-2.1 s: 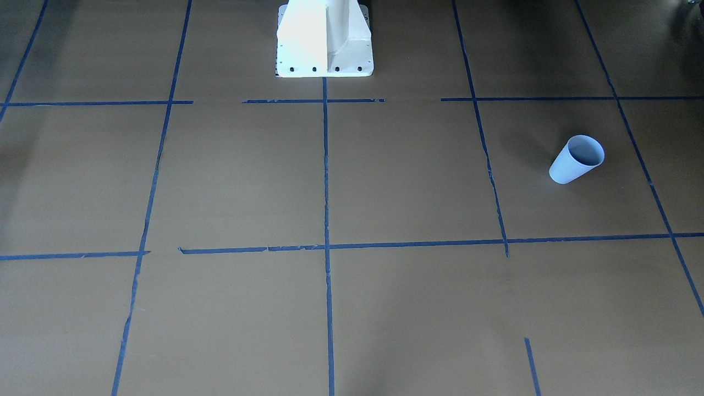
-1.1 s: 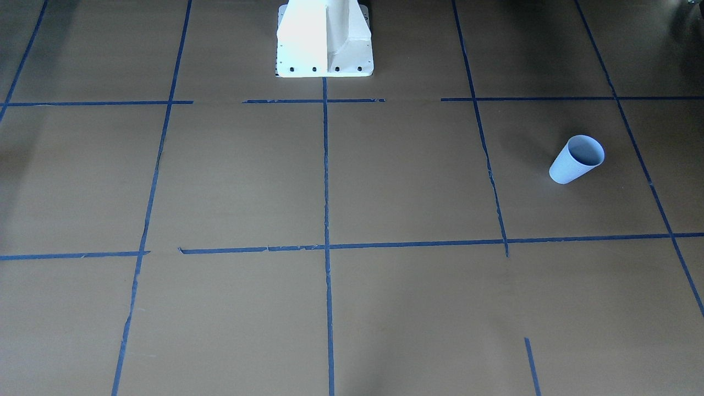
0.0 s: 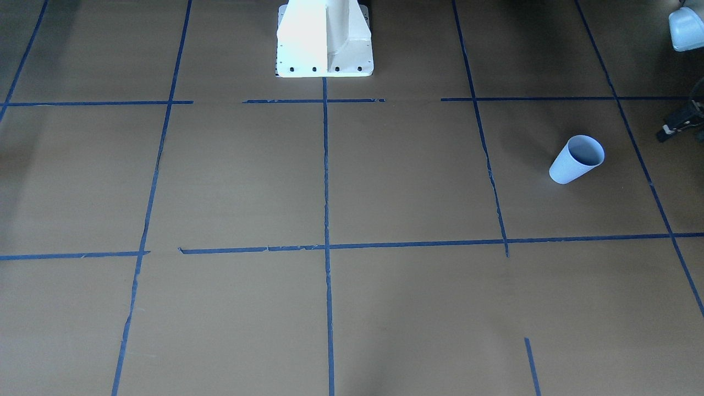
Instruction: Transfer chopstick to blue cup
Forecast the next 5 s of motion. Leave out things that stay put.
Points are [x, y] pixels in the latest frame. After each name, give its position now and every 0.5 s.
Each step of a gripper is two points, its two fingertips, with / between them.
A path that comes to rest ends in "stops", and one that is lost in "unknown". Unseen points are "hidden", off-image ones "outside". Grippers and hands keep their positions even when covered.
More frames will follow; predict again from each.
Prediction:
blue cup: [575, 160] [575, 160] [575, 160] [575, 160] [575, 160] [561, 156] [511, 143] [462, 130] [410, 126] [352, 151] [326, 163]
robot's left gripper: [694, 138]/[659, 139] [635, 135]/[602, 137] [622, 144]/[589, 147] [617, 149]/[585, 152] [607, 152]/[576, 153] [596, 155]/[579, 155] [582, 153]/[581, 153] [547, 135]/[545, 135] [413, 116]/[411, 116] [351, 151]/[349, 152] [343, 157]/[342, 157]

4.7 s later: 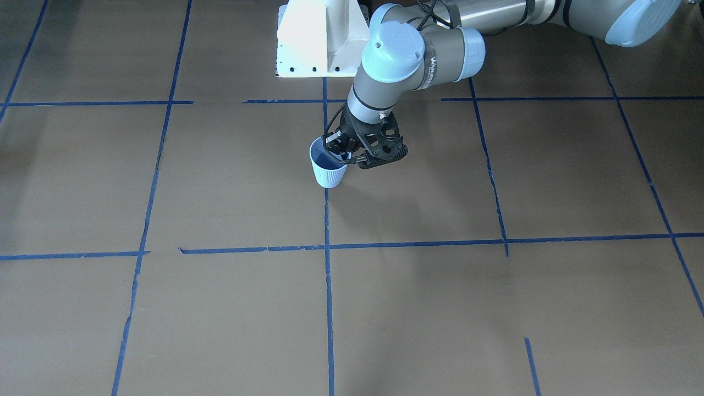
robot's left gripper: [346, 155]/[344, 156] [342, 159]/[341, 159] [345, 159]/[338, 161] [363, 154]/[327, 161] [399, 136]/[362, 142] [456, 130]/[420, 134] [467, 130]/[431, 134] stops

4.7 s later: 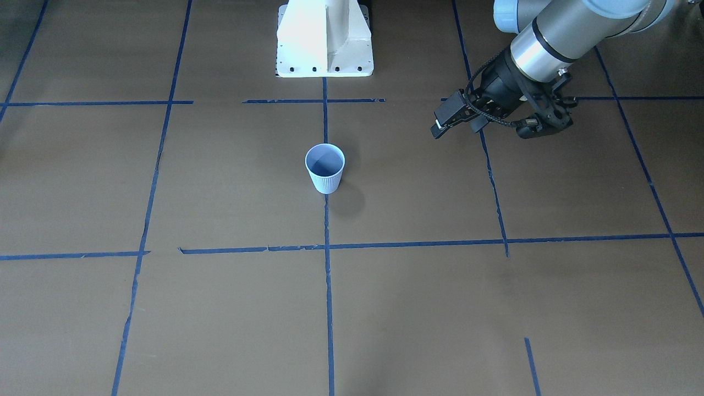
robot's left gripper: [470, 129]/[434, 134] [472, 125]/[437, 129] [472, 123]/[436, 127] [472, 123]/[436, 127] [471, 123]/[436, 127] [470, 122]/[434, 125] [469, 115]/[434, 116] [492, 122]/[456, 123] [564, 141]/[527, 140] [646, 140]/[606, 138] [700, 149]/[659, 146]
robot's right gripper: outside outside outside outside outside outside outside outside outside [91, 128]/[85, 128] [239, 94]/[233, 94]

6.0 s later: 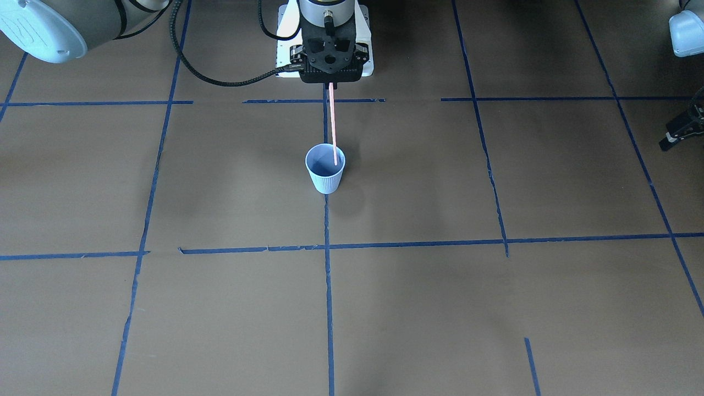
pink chopstick: [333, 122] [327, 128] [320, 135] [315, 140] stops
robot's left gripper: [703, 151]/[662, 148] [703, 151]/[662, 148] [703, 152]/[662, 148] [703, 151]/[663, 148] [703, 148]/[663, 145] outside/[683, 141] outside outside stops
robot's right gripper: [331, 87]/[327, 87] [325, 90]/[320, 90] [335, 95]/[303, 96] [288, 105]/[239, 108] [182, 138]/[130, 141] [51, 158]/outside outside outside outside outside outside

